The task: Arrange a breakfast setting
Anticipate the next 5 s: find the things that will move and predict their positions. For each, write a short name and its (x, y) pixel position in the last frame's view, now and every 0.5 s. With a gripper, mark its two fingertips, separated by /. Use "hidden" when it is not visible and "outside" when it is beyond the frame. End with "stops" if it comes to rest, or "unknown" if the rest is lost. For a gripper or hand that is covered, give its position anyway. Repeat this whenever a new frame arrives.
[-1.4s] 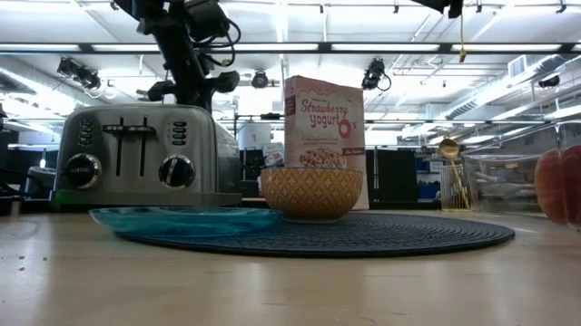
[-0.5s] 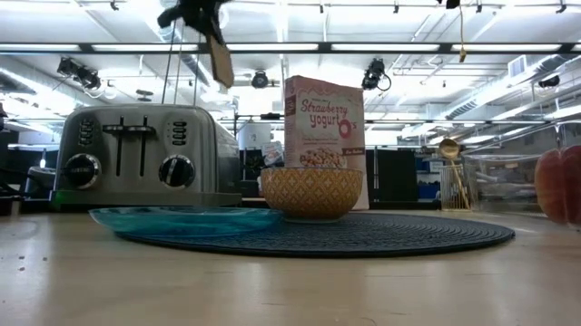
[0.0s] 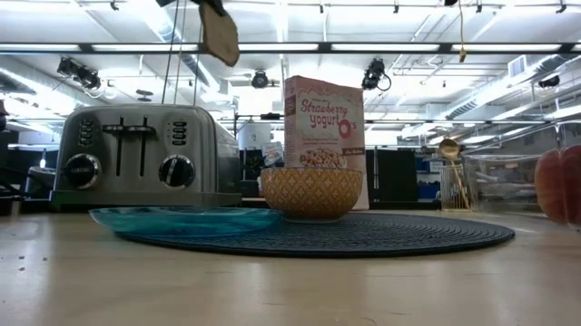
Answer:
slice of toast: (219, 34) (207, 24) (196, 15) (191, 41) (198, 100) (199, 152) (195, 174) (191, 181) (188, 189) (187, 202) (188, 217)
robot's left gripper: (223, 19)/(224, 18) outside outside outside (213, 62)/(212, 62) (211, 122)/(211, 124) (209, 158)/(209, 161) (206, 167)/(205, 175) (198, 182)/(196, 190) (197, 188)/(195, 196) (199, 180)/(193, 199)

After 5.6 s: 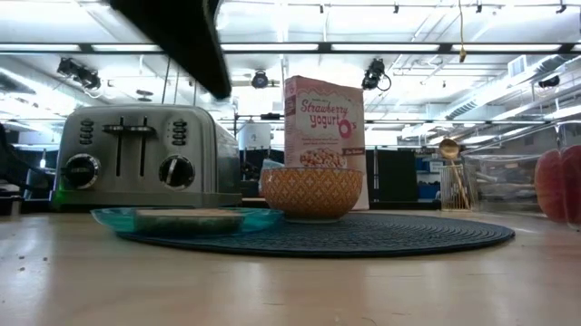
red apple: (564, 185) (564, 185) (564, 185) (564, 185) (564, 185) (564, 185) (563, 181) (563, 175) (527, 122) (491, 69) (456, 15)
robot's left gripper: (225, 97)/(222, 100) outside outside outside outside outside outside outside outside outside outside
robot's right gripper: outside outside outside outside (573, 108)/outside (575, 157)/outside (572, 181)/outside (578, 169)/outside (563, 105)/outside (530, 30)/(549, 63) outside/(464, 32)

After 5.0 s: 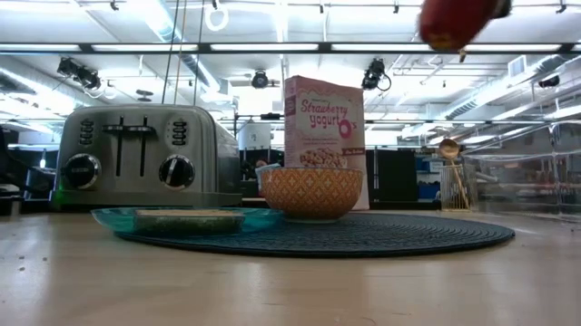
red apple: (456, 15) (346, 34) (288, 81) (268, 142) (264, 140) (274, 169) (267, 176) (265, 179) stops
robot's right gripper: outside/(464, 32) (324, 4)/(352, 46) (256, 47)/(292, 79) (248, 131)/(284, 148) (245, 130)/(279, 145) (257, 163)/(289, 172) (252, 173)/(281, 183) (249, 171)/(278, 182) (257, 174)/(275, 182) (267, 176)/(265, 179) (269, 182)/(268, 185)

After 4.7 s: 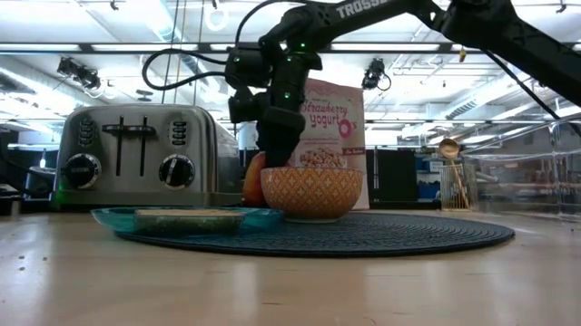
robot's right gripper: (268, 176)/(265, 179) (267, 183)/(266, 186) (265, 186)/(265, 188) (266, 185)/(266, 187) (257, 164)/(259, 169) (256, 126)/(260, 136) (287, 42)/(290, 69) outside outside outside outside

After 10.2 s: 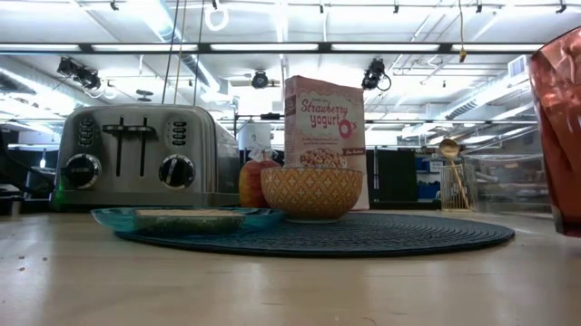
red translucent cup: (563, 127) (565, 131) (565, 136) (565, 140) (565, 141) (565, 141) (565, 141) (565, 141) (565, 141) (563, 137) (557, 140)
robot's right gripper: outside outside outside outside outside outside outside outside outside outside outside/(558, 185)

